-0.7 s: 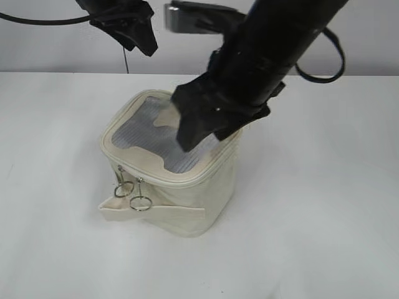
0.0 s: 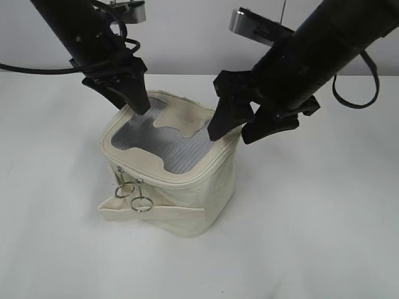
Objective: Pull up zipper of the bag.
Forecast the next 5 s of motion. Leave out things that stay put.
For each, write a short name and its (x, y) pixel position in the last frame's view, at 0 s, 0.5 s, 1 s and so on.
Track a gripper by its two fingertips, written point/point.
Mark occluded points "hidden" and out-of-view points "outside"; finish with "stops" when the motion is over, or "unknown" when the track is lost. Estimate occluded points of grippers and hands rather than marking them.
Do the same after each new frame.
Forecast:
cream bag with mesh lid: (173, 163) (172, 165) (184, 168) (200, 172) stops
robot's left gripper: (128, 106)/(145, 110) (128, 114)/(134, 116) (133, 129)/(134, 129) (144, 142)/(145, 142) (117, 135)/(138, 141) (44, 60)/(72, 71) outside outside outside stops
robot's right gripper: (212, 135)/(241, 139) (215, 153)/(228, 155) (240, 146)/(252, 144) (259, 136)/(266, 134) (258, 134)/(286, 128) (305, 101)/(342, 94) (387, 143)/outside outside outside stops

